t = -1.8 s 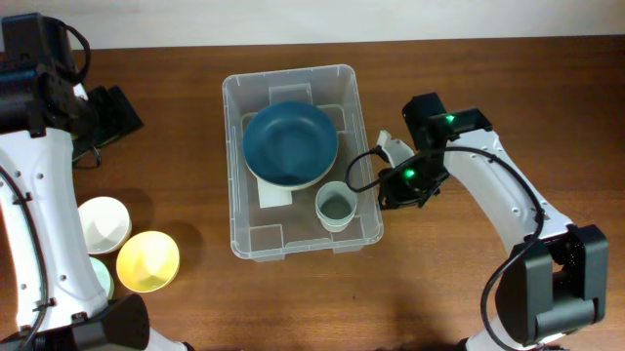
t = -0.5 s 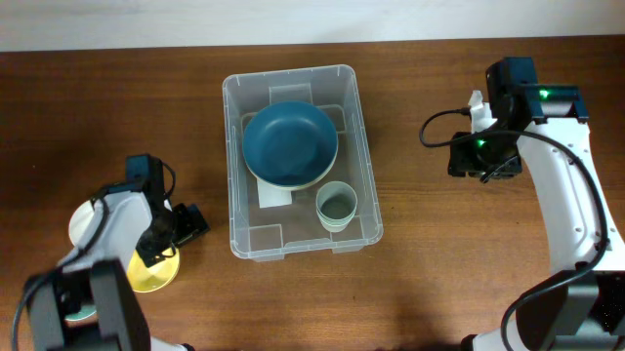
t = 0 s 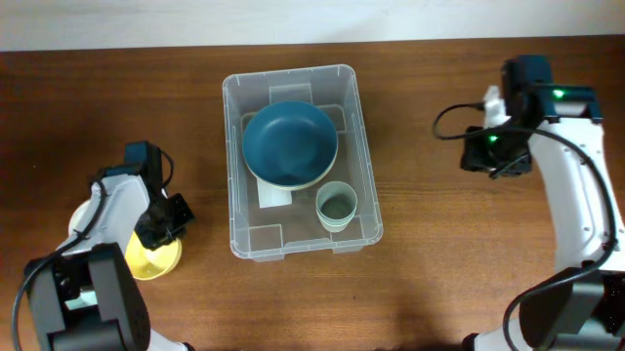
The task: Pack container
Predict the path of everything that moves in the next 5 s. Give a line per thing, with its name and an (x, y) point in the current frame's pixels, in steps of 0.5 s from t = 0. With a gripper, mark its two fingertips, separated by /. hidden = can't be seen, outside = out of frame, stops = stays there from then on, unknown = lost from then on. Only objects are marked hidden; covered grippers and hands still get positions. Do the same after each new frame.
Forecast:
yellow bowl: (151, 251) (200, 197) (272, 216) (274, 217) (276, 217) (278, 217) (278, 217) (278, 217) hidden hidden hidden
white bowl: (100, 225) (100, 225) (100, 225) (100, 225) (100, 225) (100, 225) (168, 215) (268, 199) (277, 218) stops
robot's left gripper: (179, 240)/(179, 240) (239, 182)/(239, 182) (300, 220)/(300, 220) (265, 201)/(290, 200) (74, 191)/(106, 165) (127, 215)/(132, 211) (162, 148)/(162, 148) (296, 197)/(296, 197) (266, 203)/(291, 203) (74, 266)/(105, 225) (101, 283)/(114, 260)
robot's right gripper: (465, 165)/(488, 168) (536, 161)/(562, 176) (532, 161)/(558, 177) (532, 162)/(558, 177) (532, 162)/(558, 178) (532, 162)/(558, 178) (532, 162)/(558, 178) (532, 162)/(558, 178) (532, 163)/(558, 178) (526, 162)/(553, 176) (520, 160)/(547, 174)

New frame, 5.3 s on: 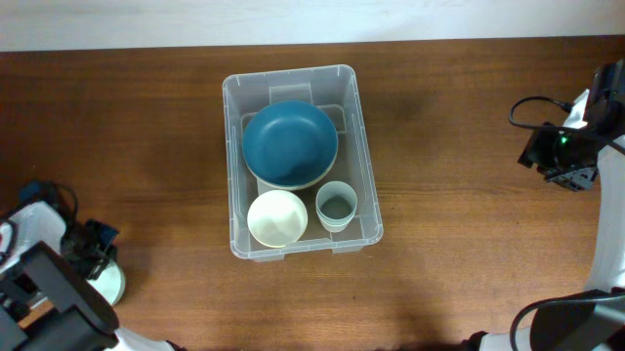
mint green bowl: (93, 281) (170, 197) (271, 206) (277, 217) stops
robot's left gripper: (114, 265)/(114, 265) (209, 160)/(209, 160) (298, 210)/(305, 210) (180, 143)/(225, 133) (125, 156)/(179, 138) (120, 241)/(180, 226) (133, 283)/(190, 268) stops
robot's right gripper: (520, 160)/(547, 174) (520, 160)/(547, 174) (520, 160)/(547, 174) (460, 120)/(502, 126) (431, 110)/(485, 110) (447, 207)/(502, 212) (444, 223)/(498, 227) (451, 207)/(508, 204) (445, 213)/(498, 209) stops

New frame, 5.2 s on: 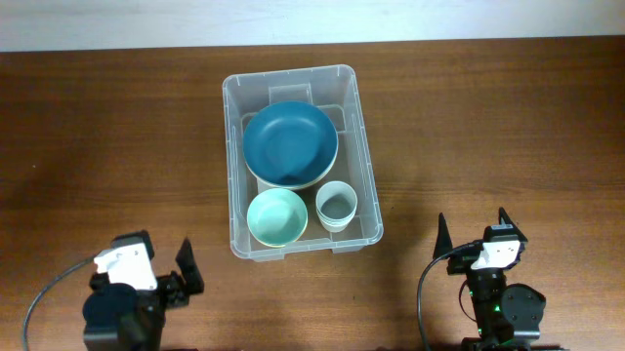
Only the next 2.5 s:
robot's left gripper: (129, 254)/(187, 241) (147, 215)/(205, 216) (158, 220)/(213, 224) stops

